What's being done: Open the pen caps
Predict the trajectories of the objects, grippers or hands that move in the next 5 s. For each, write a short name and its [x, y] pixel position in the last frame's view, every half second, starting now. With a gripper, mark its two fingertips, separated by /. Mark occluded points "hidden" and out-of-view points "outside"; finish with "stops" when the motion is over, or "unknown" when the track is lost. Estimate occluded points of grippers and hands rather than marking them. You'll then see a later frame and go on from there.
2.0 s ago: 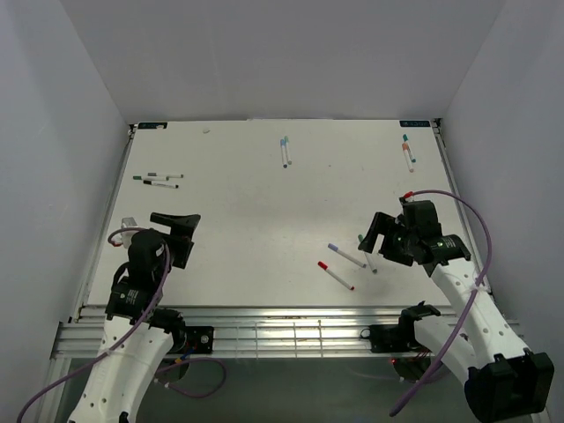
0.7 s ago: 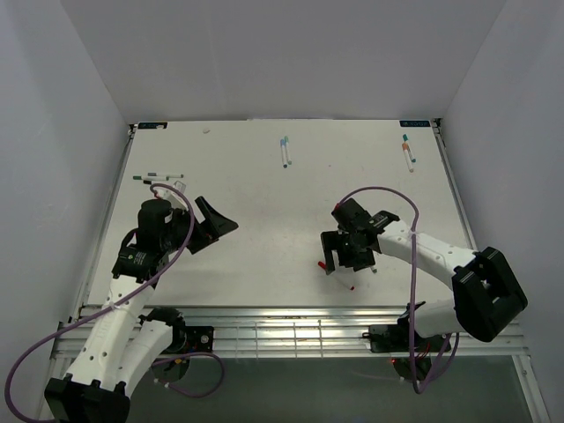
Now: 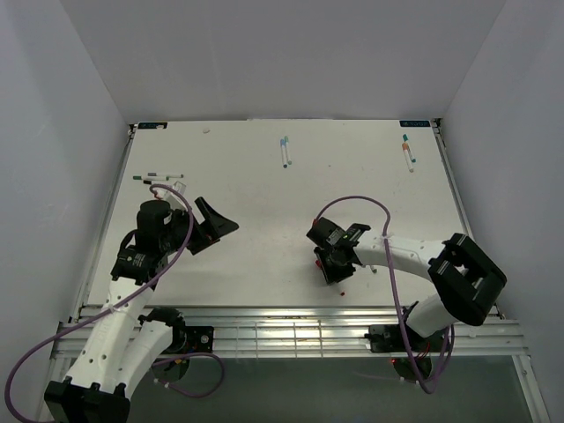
white pen with red end: [331, 278] [299, 274] [266, 274] [251, 271] [246, 269] [245, 268] [241, 258] [243, 250] [267, 272] [282, 211] [282, 204]
red pen cap: [318, 263] hidden [257, 254] [242, 252] [236, 250] [235, 249] [231, 239] [232, 231] [227, 205] [236, 213] [241, 206]
robot's left gripper: [220, 236]/[237, 225] [230, 248]/[243, 237] [241, 248]/[251, 238] [243, 247]/[249, 241] [246, 245]/[247, 244] [244, 246]/[246, 245] [234, 231]/[236, 230] [237, 225]/[239, 224] [230, 201]/[232, 200] [239, 215]/[241, 214] [244, 207]/[247, 206]
robot's right gripper: [329, 283]/[335, 281] [300, 278]/[301, 278] [264, 275]/[265, 274] [249, 272]/[250, 272] [244, 269]/[245, 269] [237, 268]/[243, 267] [234, 253]/[235, 252] [238, 249]/[240, 248] [261, 276]/[263, 275] [275, 208]/[277, 208] [282, 204]/[284, 204]

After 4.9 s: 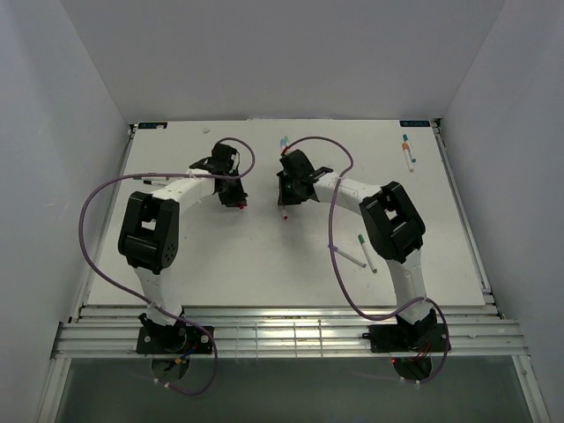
white pen with lavender-blue end: [349, 256] [349, 256] [349, 256] [349, 256] [349, 256] [349, 256] [346, 259] [323, 253] [297, 244] [286, 243] [283, 243]
lavender-blue pen cap: [333, 247] [333, 247] [333, 247] [333, 247] [333, 247] [333, 247] [332, 245] hidden [290, 226] [279, 225] [276, 226]
robot's left gripper: [243, 205]/[246, 205] [244, 209]/[246, 208] [243, 209]/[248, 207] [236, 209]/[245, 206] [229, 189]/[246, 182] [240, 205]/[256, 199] [242, 202]/[258, 196] [251, 211]/[265, 205] [271, 224]/[282, 218] [276, 227]/[285, 221] [281, 224]/[282, 222]
robot's right gripper: [281, 203]/[283, 203] [285, 204]/[287, 204] [281, 203]/[287, 203] [275, 203]/[289, 201] [300, 217]/[326, 212] [337, 244]/[361, 240] [342, 257]/[354, 255] [331, 259]/[331, 258] [294, 245]/[295, 245] [283, 241]/[284, 240] [278, 242]/[285, 240]

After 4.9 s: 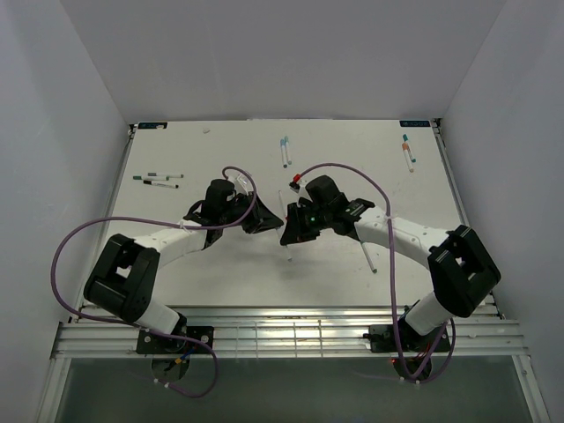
white pen with lavender-blue end: [284, 243] [279, 242] [279, 261] [292, 232] [295, 206] [292, 198] [291, 203] stops
lavender-blue pen cap: [277, 226] [273, 226] [256, 192] [241, 203] [235, 221] [236, 218] stops
robot's left gripper: [281, 224]/[282, 222] [277, 224]/[279, 222] [254, 177]/[256, 176] [241, 203]/[243, 201] [236, 221]/[238, 219] [236, 218]/[240, 215] [235, 216]/[243, 211] [229, 213]/[240, 207] [234, 201]/[245, 195] [238, 202]/[248, 197] [238, 205]/[248, 200]
robot's right gripper: [281, 242]/[283, 241] [276, 242]/[277, 242] [273, 274]/[274, 273] [294, 222]/[295, 222] [293, 205]/[295, 205] [291, 197]/[292, 197] [288, 202]/[291, 201] [288, 198]/[300, 196] [348, 222]/[369, 223] [358, 248]/[376, 250] [364, 261]/[370, 261]

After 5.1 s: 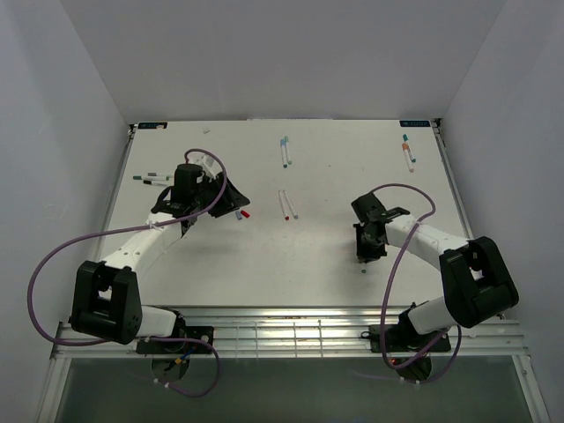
white pen with green end: [362, 255] [314, 242] [292, 239] [285, 240] [282, 240] [280, 239] [279, 239] [278, 250] [278, 269] [310, 204] [308, 202]
green pen cap: hidden [291, 219] [286, 221] [279, 222] [276, 222] [274, 222] [273, 223] hidden hidden hidden hidden
robot's left gripper: [239, 206]/[249, 201] [259, 214]/[268, 210] [270, 220]/[280, 215] [273, 224]/[283, 219] [276, 223]/[282, 219] [279, 221]/[281, 220] [278, 221]/[280, 220] [275, 221]/[277, 220] [259, 199]/[261, 198] [239, 215]/[242, 213] [235, 219]/[237, 217]
robot's right gripper: [362, 261]/[363, 261] [309, 243]/[310, 243] [292, 245]/[293, 244] [285, 246]/[286, 246] [282, 243]/[283, 243] [280, 244]/[282, 243] [276, 240]/[277, 240] [274, 248]/[276, 248] [275, 272]/[277, 272] [307, 207]/[309, 207] [310, 200]/[312, 200]

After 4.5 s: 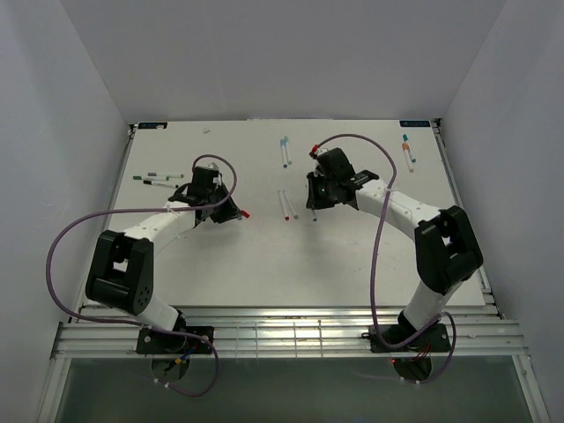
white pen with green end: [311, 203] [308, 202] [305, 201] [300, 203] stops
robot's left gripper: [239, 215]/[241, 213] [235, 219]/[237, 218] [232, 216]/[235, 215] [230, 219]/[237, 215] [224, 222]/[235, 216] [196, 199]/[216, 185] [154, 184]/[168, 164] [157, 192]/[170, 174] [159, 195]/[170, 179] [161, 194]/[169, 185] [164, 198]/[165, 196]
robot's right gripper: [308, 206]/[310, 206] [310, 200]/[311, 199] [304, 203]/[305, 203] [298, 204]/[302, 203] [293, 204]/[301, 203] [286, 202]/[302, 198] [280, 228]/[299, 220] [284, 229]/[303, 220] [287, 230]/[306, 222] [289, 232]/[308, 224] [294, 232]/[312, 223]

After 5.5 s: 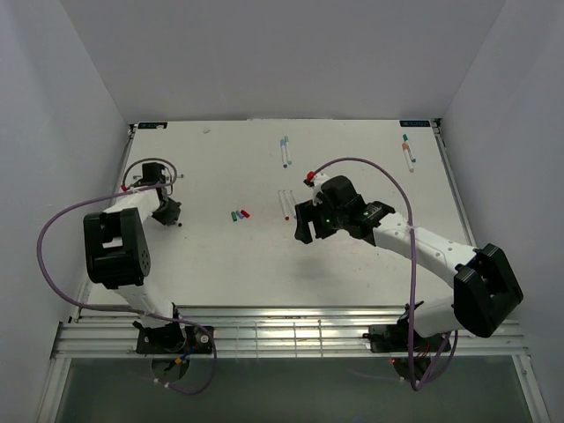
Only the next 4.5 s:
white pen with black cap: [167, 212] [229, 201] [257, 217] [258, 216] [259, 216] [258, 220] [258, 230] [256, 242] stops
robot's left gripper: [174, 221]/[175, 219] [242, 205]/[243, 204] [255, 223]/[256, 223] [257, 226]/[258, 226] [258, 227]/[260, 227] [258, 229]/[259, 229] [247, 220]/[253, 218] [251, 219]/[255, 218] stops
robot's right gripper: [296, 236]/[314, 227] [282, 233]/[299, 228] [273, 219]/[282, 219] [267, 210]/[273, 210] [258, 214]/[263, 215] [252, 218]/[253, 218] [255, 229]/[256, 229] [251, 243]/[251, 243] stops

